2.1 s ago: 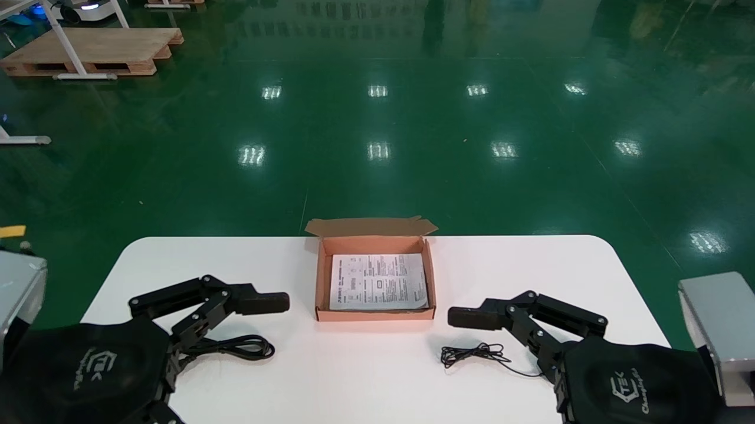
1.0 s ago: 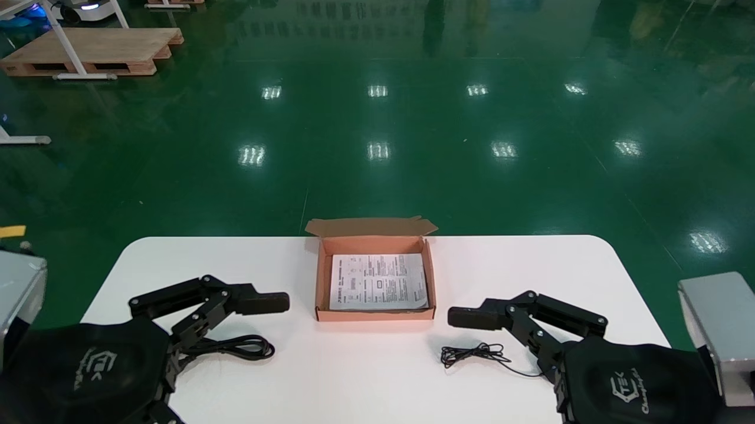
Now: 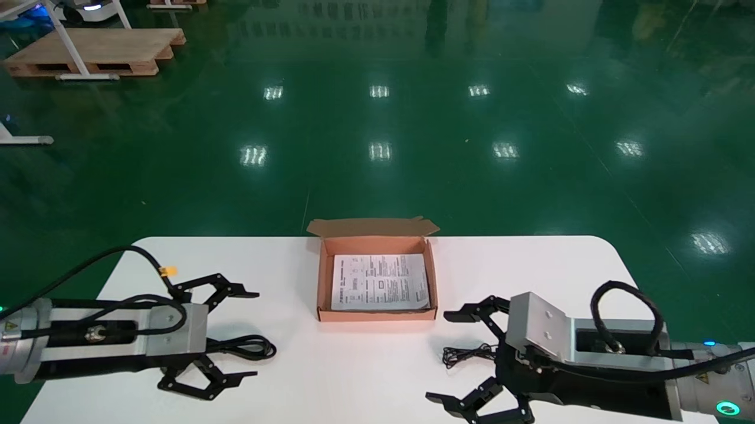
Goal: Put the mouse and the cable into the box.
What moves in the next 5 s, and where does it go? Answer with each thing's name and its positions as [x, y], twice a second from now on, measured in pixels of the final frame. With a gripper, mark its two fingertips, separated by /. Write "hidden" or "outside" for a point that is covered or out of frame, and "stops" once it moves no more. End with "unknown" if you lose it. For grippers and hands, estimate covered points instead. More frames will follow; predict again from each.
black coiled power cable: [225, 347] [225, 347] [225, 347] [225, 347] [225, 347] [225, 347] [225, 347] [225, 347] [226, 347] [226, 345] [251, 265]
black wired mouse: hidden hidden [570, 359] [570, 359] hidden hidden hidden hidden hidden hidden [572, 334]
robot's left gripper: [247, 375]/[252, 313] [234, 364]/[242, 312] [221, 369]/[230, 324] [217, 374]/[227, 329] [217, 374]/[227, 329] [217, 374]/[227, 329] [217, 373]/[227, 330] [221, 367]/[228, 335] [225, 357]/[228, 344] [226, 353]/[227, 347] [253, 286]/[253, 280]
robot's right gripper: [436, 392]/[448, 328] [423, 423]/[434, 355] outside/[429, 368] [434, 415]/[444, 355] [466, 383]/[469, 336] [472, 378]/[476, 335] [471, 378]/[475, 336] [469, 372]/[472, 340] [468, 363]/[470, 349] [468, 358]/[469, 354] [503, 285]/[504, 282]

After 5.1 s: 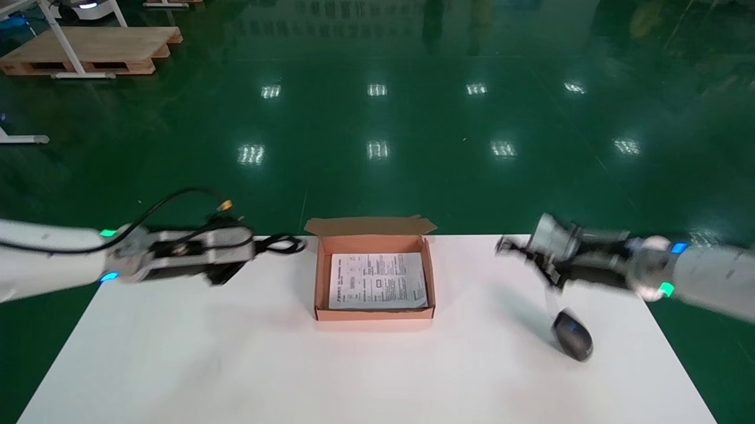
black coiled power cable: [257, 245] [315, 241] [354, 246] [368, 264] [374, 276] [375, 284] stops
black wired mouse: [572, 334] [571, 299] [559, 273] [531, 260] [539, 249] [571, 240] [567, 234] [420, 238] [399, 262] [378, 287] [364, 297]
robot's left gripper: [271, 267]/[271, 262] [352, 243]/[352, 238] [363, 245]/[364, 240] [376, 265]/[377, 261] [369, 273]/[371, 268] [367, 274]/[372, 261] [294, 233]/[296, 205] [229, 209]/[225, 171] stops
robot's right gripper: [518, 254]/[519, 250] [559, 172]/[561, 168] [557, 176]/[559, 172] [557, 176]/[559, 172] [558, 176]/[559, 172] [558, 176]/[559, 172] [536, 184]/[538, 180] [422, 185]/[423, 181] [351, 220]/[351, 216] [380, 239]/[380, 236] [390, 239]/[390, 234]

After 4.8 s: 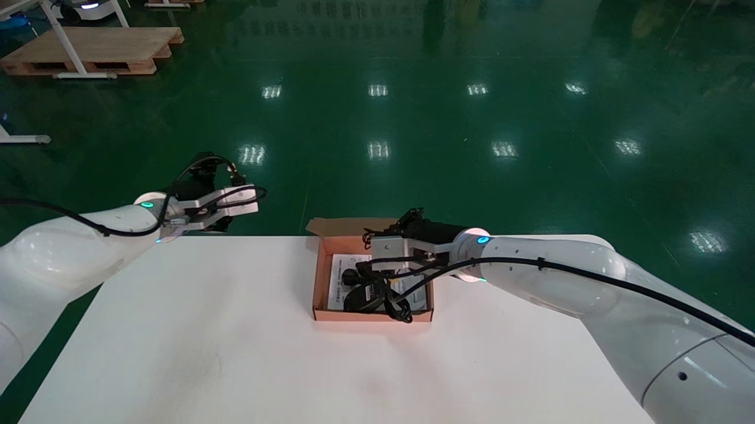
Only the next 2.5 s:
robot's left gripper: [228, 209]/[224, 170] [234, 215]/[228, 176] [271, 240]/[254, 202] [299, 251]/[276, 212] [308, 276]/[285, 226] [279, 399]/[278, 301]
robot's right gripper: [391, 239]/[390, 235] [389, 246]/[388, 235] [382, 281]/[390, 252] [383, 304]/[402, 259] [402, 330]/[423, 271] [448, 420]/[455, 321]

